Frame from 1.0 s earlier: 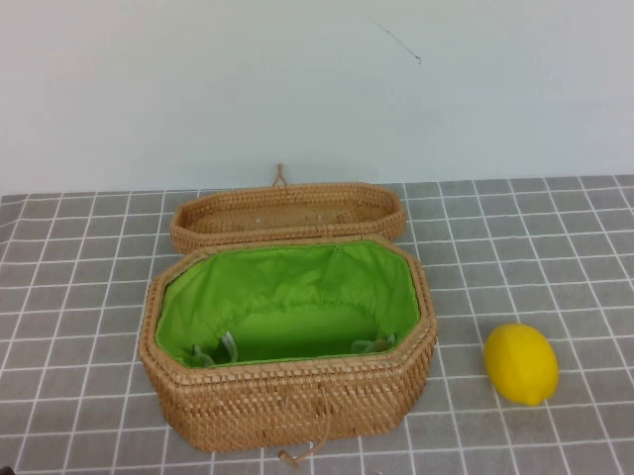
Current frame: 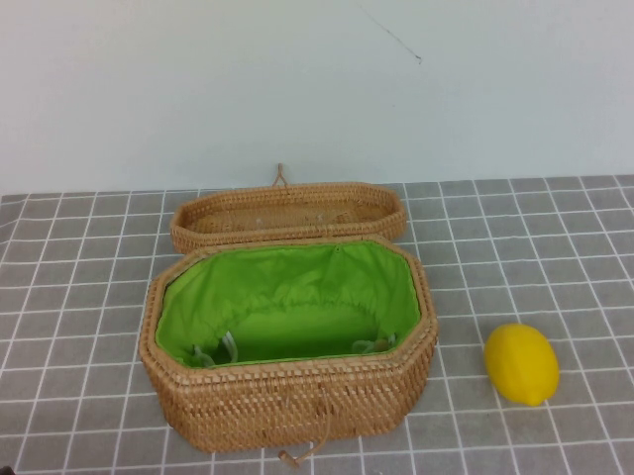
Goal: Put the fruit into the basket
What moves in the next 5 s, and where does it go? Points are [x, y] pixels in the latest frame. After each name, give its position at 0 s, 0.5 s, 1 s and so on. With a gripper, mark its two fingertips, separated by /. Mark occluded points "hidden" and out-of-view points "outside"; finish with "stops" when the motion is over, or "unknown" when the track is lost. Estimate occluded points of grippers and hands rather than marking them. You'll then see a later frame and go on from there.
yellow lemon: [521, 363] [521, 363] [521, 363] [521, 363] [521, 363] [519, 364] [536, 235] [318, 258] [339, 295] [339, 301] [338, 315]
wicker basket with green lining: [288, 336] [288, 336] [288, 336] [288, 336] [288, 336] [288, 336] [288, 336] [288, 336] [299, 337] stops
robot's right gripper: outside outside outside [619, 277]/[619, 277] [507, 289]/[538, 289] [469, 350]/[532, 351] [487, 218]/[534, 203] [289, 229]/[329, 218] [304, 271]/[352, 263] [302, 259]/[355, 253] [301, 261]/[357, 256]

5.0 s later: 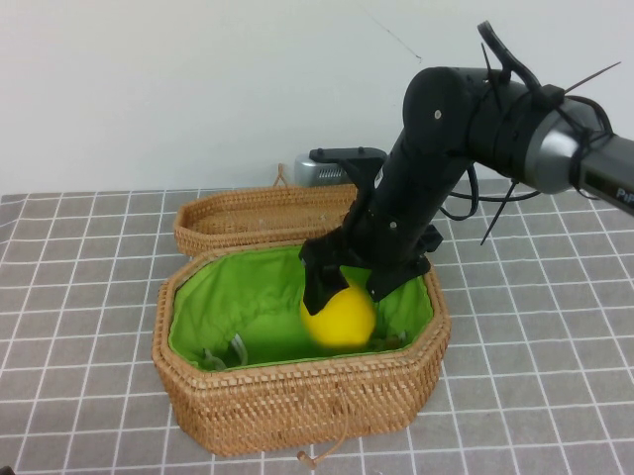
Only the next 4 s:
yellow lemon: [338, 315] [301, 354] [309, 344] [316, 339] stops
robot's right gripper: [301, 261]/[357, 256] [309, 205]/[332, 203] outside outside outside outside outside outside outside

